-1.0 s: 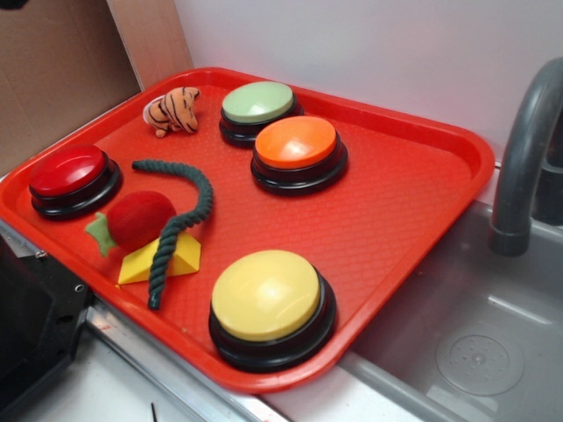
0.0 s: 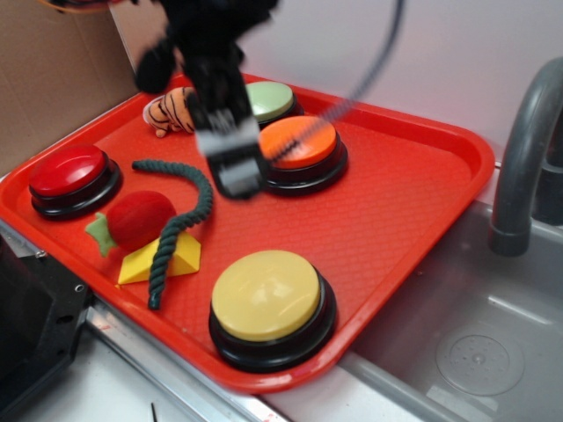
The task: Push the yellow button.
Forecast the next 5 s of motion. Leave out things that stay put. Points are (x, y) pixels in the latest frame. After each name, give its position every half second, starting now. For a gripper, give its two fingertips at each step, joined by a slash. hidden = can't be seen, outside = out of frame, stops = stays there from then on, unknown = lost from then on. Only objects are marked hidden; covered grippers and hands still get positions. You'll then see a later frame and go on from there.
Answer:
robot's right gripper: (234, 119)/(245, 179) (286, 222)/(253, 299) (285, 250)/(251, 322) (276, 275)/(247, 346) (275, 269)/(247, 339) (273, 259)/(242, 330) (265, 259)/(235, 329) (264, 238)/(234, 309) (256, 225)/(227, 294) (243, 206)/(217, 273) (239, 187)/(214, 255)

